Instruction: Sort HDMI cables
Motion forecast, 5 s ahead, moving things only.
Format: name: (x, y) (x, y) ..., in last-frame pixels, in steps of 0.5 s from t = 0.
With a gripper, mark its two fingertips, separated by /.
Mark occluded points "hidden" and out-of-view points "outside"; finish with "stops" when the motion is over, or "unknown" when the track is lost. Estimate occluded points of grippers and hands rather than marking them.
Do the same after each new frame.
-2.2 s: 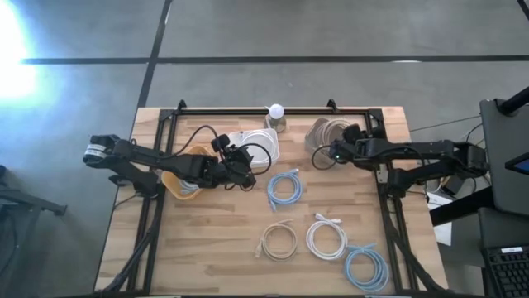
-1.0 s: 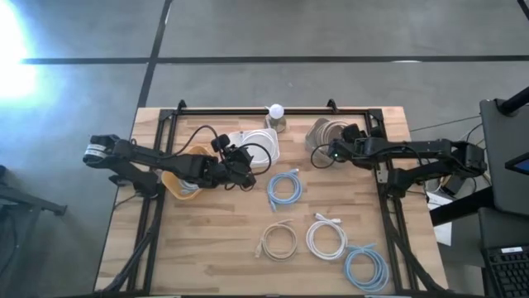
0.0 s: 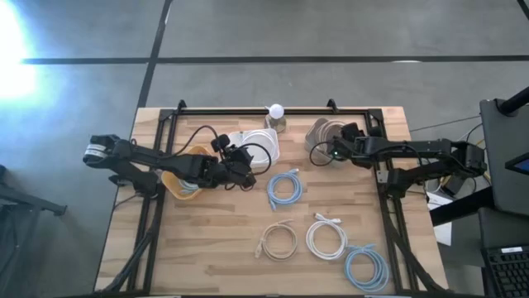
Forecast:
robot's left gripper: (247, 147)/(252, 155) (247, 147)/(252, 155) (247, 147)/(252, 155) (247, 147)/(252, 155) (248, 146)/(253, 154) (254, 157)/(258, 166) (249, 166)/(252, 175) (239, 162)/(242, 171) (240, 166)/(244, 176) (240, 166)/(243, 175) (244, 174)/(249, 181)
robot's right gripper: (350, 132)/(351, 131) (348, 133)/(351, 132) (345, 132)/(352, 129) (338, 128)/(343, 126) (332, 130)/(337, 128) (326, 140)/(329, 138) (313, 162)/(317, 158) (296, 176)/(301, 170) (294, 186)/(299, 181) (293, 185)/(295, 184) (285, 172)/(286, 172)

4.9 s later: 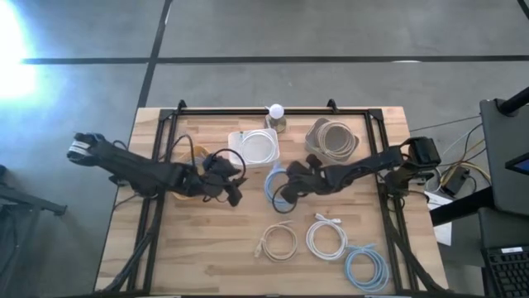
blue coiled cable: (280, 185) (272, 182) (264, 178) (264, 178) (258, 175) (230, 161) (201, 163) (190, 166) (192, 168) stops
robot's left gripper: (241, 171)/(246, 178) (248, 179)/(253, 185) (251, 179)/(255, 184) (252, 180)/(253, 182) (246, 176)/(247, 177) (217, 160)/(219, 162) (180, 160)/(181, 162) (184, 168)/(186, 170) (185, 172)/(188, 173) (182, 170)/(188, 175) (181, 158)/(189, 163)
robot's right gripper: (288, 174)/(289, 174) (275, 168)/(275, 168) (272, 167)/(272, 166) (271, 169)/(272, 167) (270, 173)/(273, 166) stops

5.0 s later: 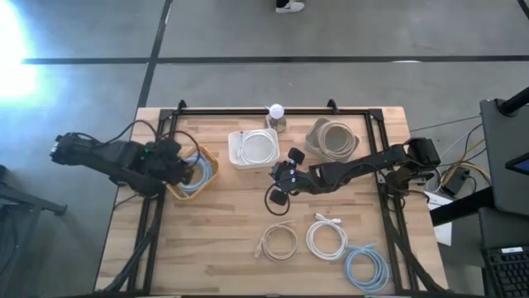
beige coiled cable: (279, 241) (279, 241) (279, 241) (279, 241) (281, 233) (296, 197) (315, 157) (325, 140) (328, 139) (330, 139) (333, 139)
robot's left gripper: (181, 158)/(189, 163) (218, 158)/(223, 166) (223, 163)/(228, 171) (225, 163)/(230, 172) (224, 163)/(230, 172) (224, 163)/(229, 171) stops
robot's right gripper: (270, 173)/(272, 169) (270, 188)/(272, 180) (278, 221)/(277, 212) (280, 232)/(279, 224) (279, 228)/(278, 224) (297, 187)/(298, 184) (325, 141)/(328, 138) (345, 127)/(348, 125) (347, 131)/(350, 128) (345, 132)/(351, 127) (334, 132)/(341, 126)

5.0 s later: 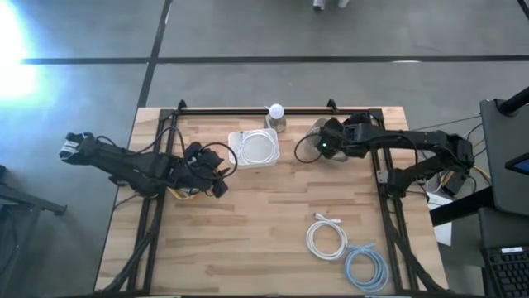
white coiled cable: (326, 238) (326, 238) (326, 238) (326, 238) (326, 240) (315, 234) (291, 178) (261, 154) (255, 144) stops
robot's right gripper: (334, 132)/(341, 126) (317, 174)/(321, 165) (326, 217)/(328, 208) (334, 228)/(335, 220) (329, 227)/(330, 221) (320, 222)/(320, 220) (298, 170)/(298, 170) (269, 143)/(270, 143) (250, 133)/(250, 133) (256, 128)/(257, 127) (258, 129)/(260, 126)

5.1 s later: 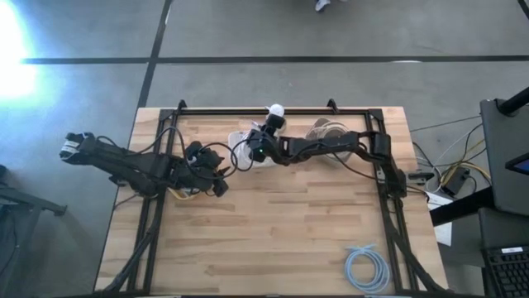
large blue coiled cable: (366, 269) (366, 269) (366, 269) (366, 269) (366, 269) (362, 267) (352, 262) (342, 257) (322, 231) (303, 205) (286, 184)
robot's left gripper: (224, 158)/(229, 166) (224, 158)/(229, 166) (224, 158)/(230, 166) (224, 158)/(230, 166) (224, 157)/(230, 165) (224, 156)/(230, 164) (224, 156)/(230, 164) (227, 156)/(233, 164) (246, 168)/(251, 176) (268, 185)/(271, 194) (273, 189)/(275, 198)
robot's right gripper: (257, 130)/(259, 127) (257, 138)/(260, 132) (292, 157)/(294, 151) (322, 213)/(323, 204) (360, 249)/(362, 240) (362, 256)/(364, 248) (359, 251)/(361, 244) (344, 242)/(344, 240) (308, 188)/(309, 186) (294, 172)/(296, 170) (292, 168)/(293, 166)

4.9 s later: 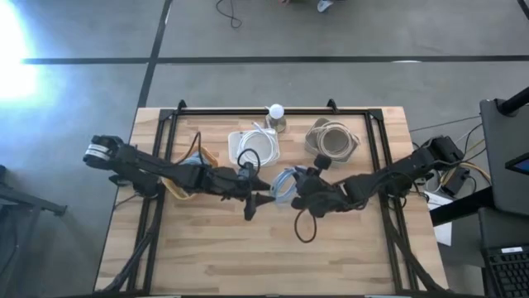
large blue coiled cable: (287, 185) (285, 180) (283, 176) (272, 173) (253, 171) (234, 169) (219, 170) (205, 172) (191, 173) stops
robot's left gripper: (273, 190)/(274, 200) (274, 183)/(275, 192) (273, 175)/(275, 184) (272, 178)/(272, 180) (266, 179)/(266, 180) (234, 171)/(234, 172) (197, 165)/(197, 166) (185, 171)/(186, 172) (182, 177)/(183, 179) (178, 170)/(182, 174) (179, 146)/(184, 151)
robot's right gripper: (293, 169)/(294, 167) (291, 167)/(292, 165) (290, 164)/(292, 161) (289, 168)/(290, 166) (287, 177)/(290, 171) (284, 186)/(287, 177) stops

